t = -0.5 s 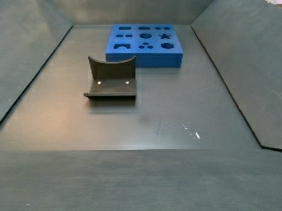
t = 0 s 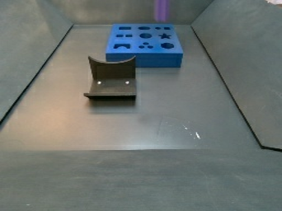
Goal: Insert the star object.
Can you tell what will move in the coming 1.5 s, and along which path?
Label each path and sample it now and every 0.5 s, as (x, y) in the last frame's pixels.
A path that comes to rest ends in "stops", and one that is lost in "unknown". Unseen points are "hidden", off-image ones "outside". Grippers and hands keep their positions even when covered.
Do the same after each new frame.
purple star-shaped peg: (162, 9) (171, 16) (165, 17) (167, 18)

